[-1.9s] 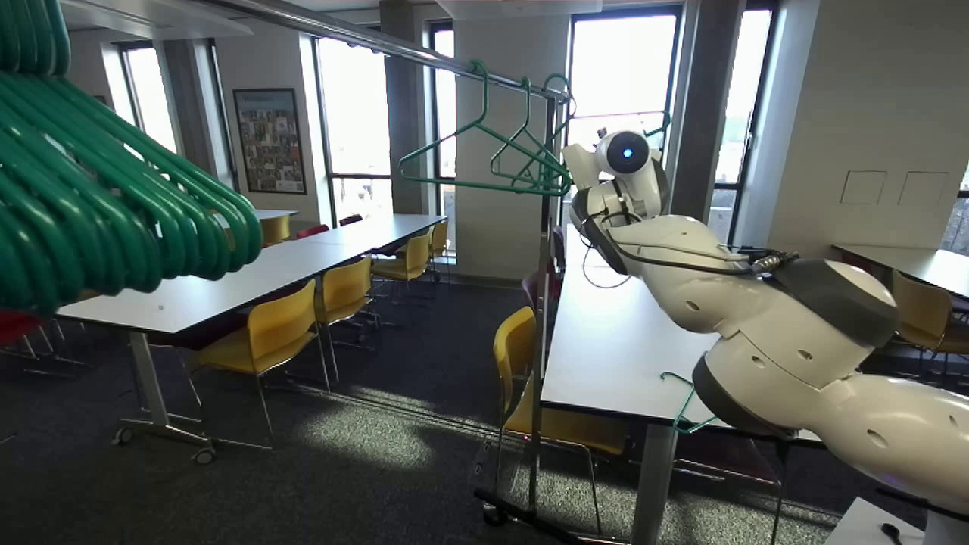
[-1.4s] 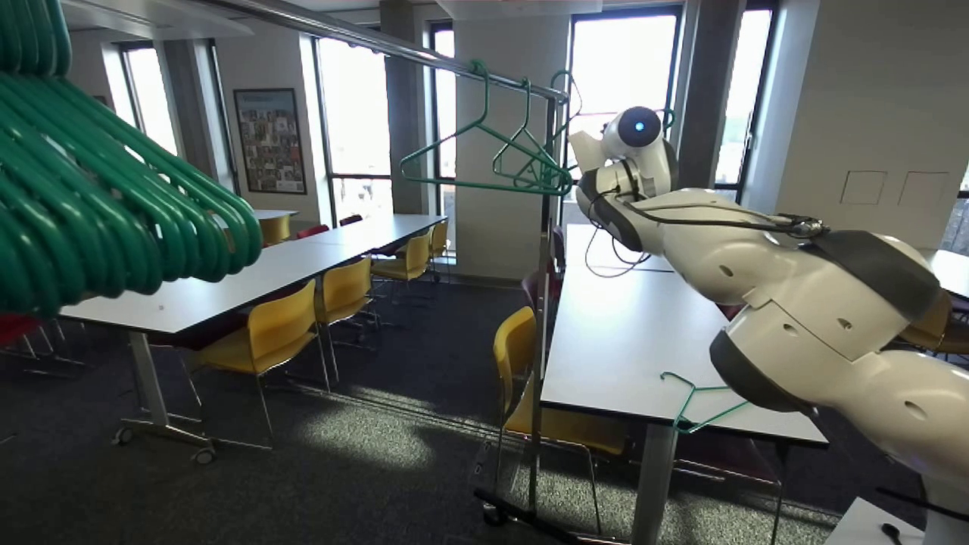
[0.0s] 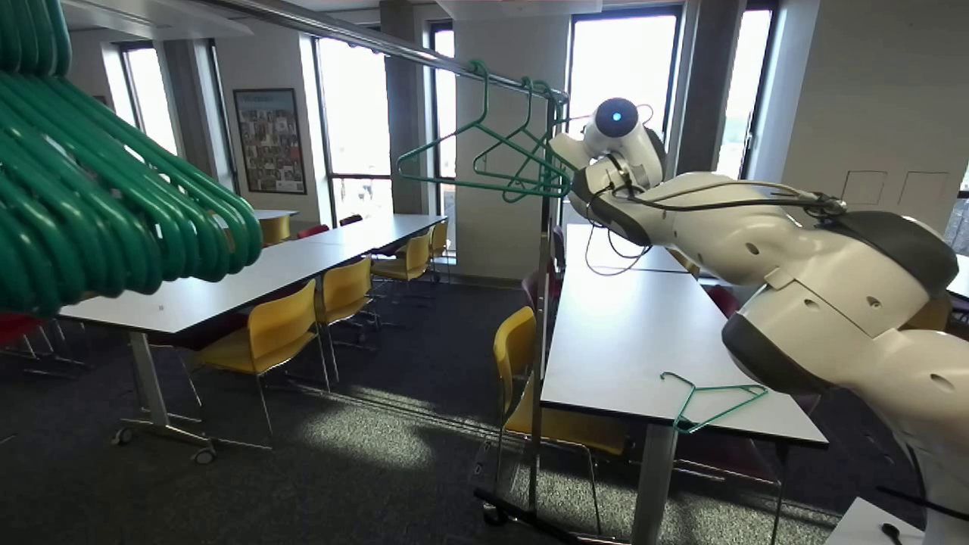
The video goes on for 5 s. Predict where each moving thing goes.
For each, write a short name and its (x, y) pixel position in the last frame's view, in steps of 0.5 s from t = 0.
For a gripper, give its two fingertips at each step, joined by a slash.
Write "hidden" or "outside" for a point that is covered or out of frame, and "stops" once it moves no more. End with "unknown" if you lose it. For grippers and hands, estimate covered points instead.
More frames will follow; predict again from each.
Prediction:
green plastic hanger: (572, 144) (564, 147) (545, 147) (545, 148) stops
gripper: (596, 153)/(594, 149) (593, 160)/(585, 143) (586, 182)/(577, 148) (583, 238)/(574, 205) (611, 309)/(596, 279) (654, 345)/(638, 319) (654, 345)/(645, 323) (654, 346)/(645, 324) (686, 351)/(673, 331) (716, 359)/(704, 340) (714, 359)/(702, 341)

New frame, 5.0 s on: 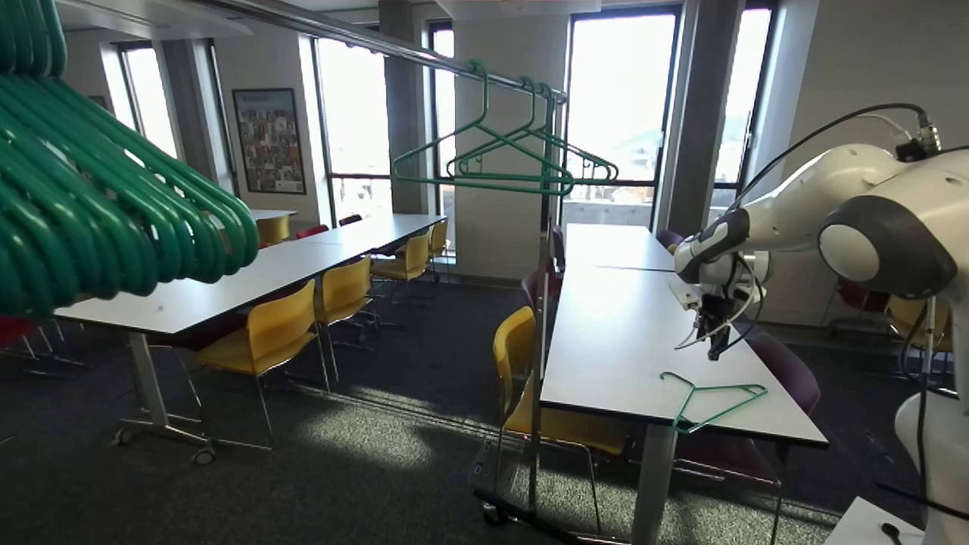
gripper: (714, 359)/(702, 341) (717, 361)/(702, 343) (745, 361)/(723, 343) (753, 368)/(727, 351) (741, 373)/(715, 356) (739, 372)/(714, 355) (738, 379)/(713, 362) (734, 387)/(708, 371) (742, 397)/(715, 384) (741, 407)/(713, 394) (740, 411)/(711, 399)

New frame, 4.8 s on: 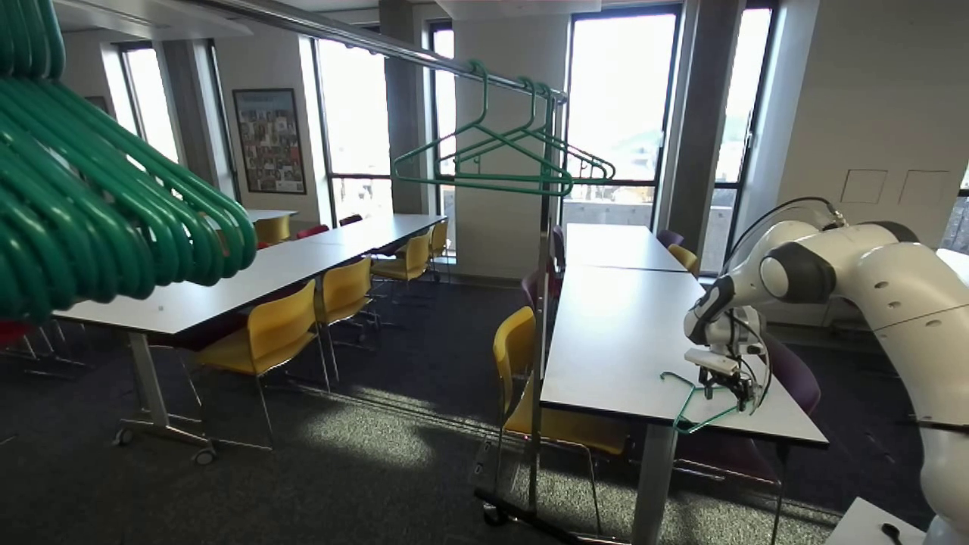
gripper: (740, 410)/(711, 398) (743, 412)/(714, 400) (750, 410)/(721, 399) (748, 408)/(724, 398) (748, 407)/(726, 397) (752, 407)/(730, 397) (740, 399)/(736, 397) (737, 395)/(736, 395) (742, 398)/(727, 388) stops

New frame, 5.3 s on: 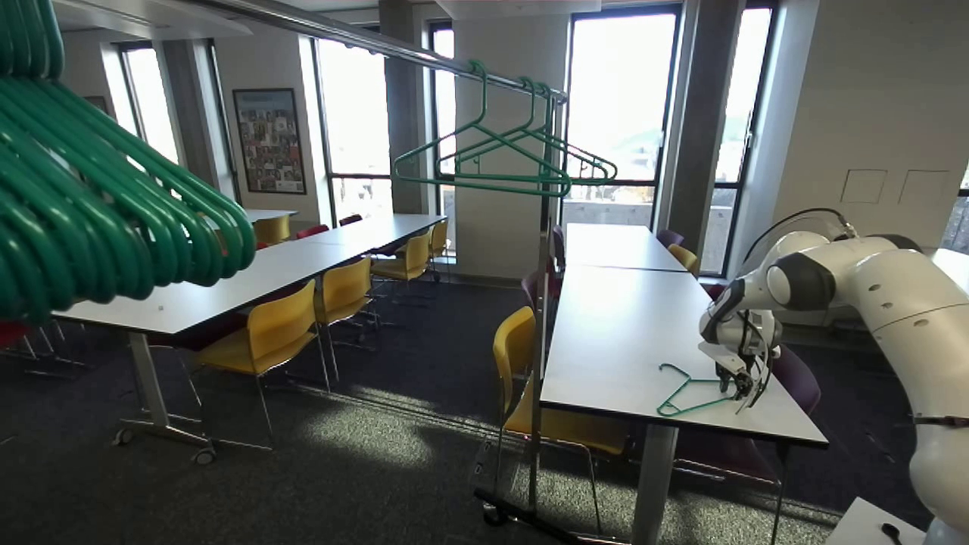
green plastic hanger: (706, 391) (702, 387) (699, 380) (689, 358) (659, 336) (670, 285) (688, 231) (700, 199) (688, 186) (666, 192) (657, 195)
gripper: (737, 400)/(724, 390) (732, 394)/(729, 392) (732, 390)/(729, 388) (718, 367)/(716, 365) (685, 347)/(683, 345) (674, 306)/(672, 303) (713, 246)/(712, 243) (740, 207)/(739, 204) (712, 197)/(711, 194) (688, 204)/(687, 201) (685, 209)/(683, 206)

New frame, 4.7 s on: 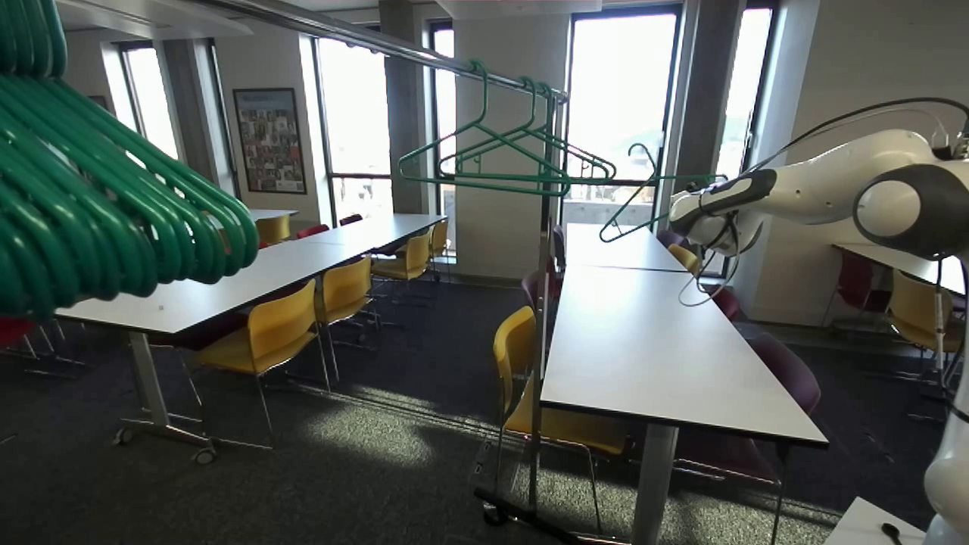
green plastic hanger: (659, 194) (656, 196) (654, 198) (646, 180) (636, 150) (626, 121) (616, 116) (607, 125) (598, 134) (595, 129) (592, 121)
gripper: (685, 207)/(684, 204) (685, 209)/(683, 206) (683, 211)/(681, 208) (670, 188)/(669, 185) (659, 143)/(658, 140) (656, 113)/(655, 110) (638, 116)/(636, 114) (625, 132)/(623, 130) (624, 146)/(623, 143) (629, 140)/(628, 137) (621, 136)/(620, 132)

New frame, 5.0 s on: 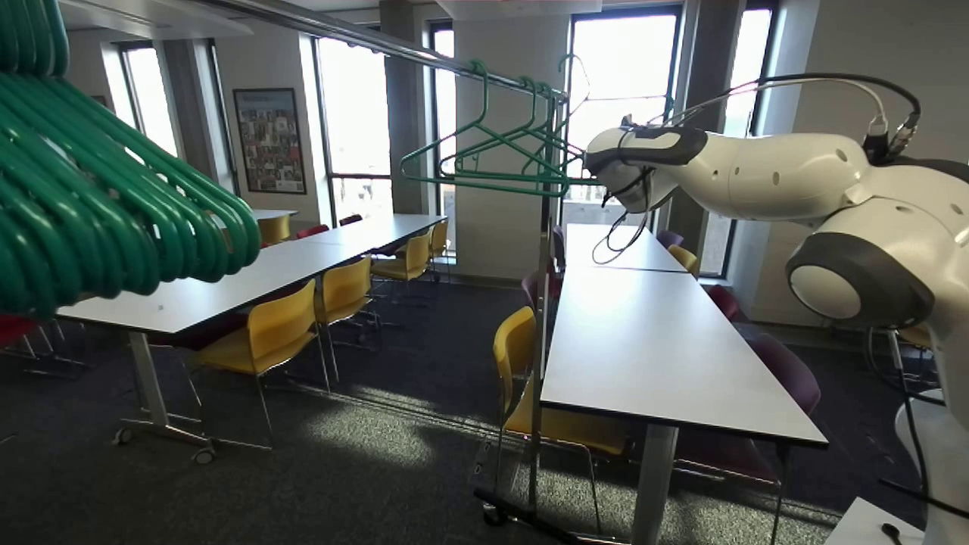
green plastic hanger: (536, 150) (525, 143) (513, 142) stops
green plastic hanger: (592, 121) (568, 114) (568, 115) (584, 125) (594, 134) (594, 136) (590, 131) (578, 122) (565, 113) stops
gripper: (621, 136)/(620, 132) (599, 130)/(598, 126) (596, 130)/(594, 127) (620, 144)/(618, 141) (626, 147)/(625, 144) (622, 146)/(620, 143) (626, 148)/(625, 145) (613, 136)/(612, 132) (585, 124)/(585, 121) (593, 134)/(592, 131) (602, 129)/(601, 126)

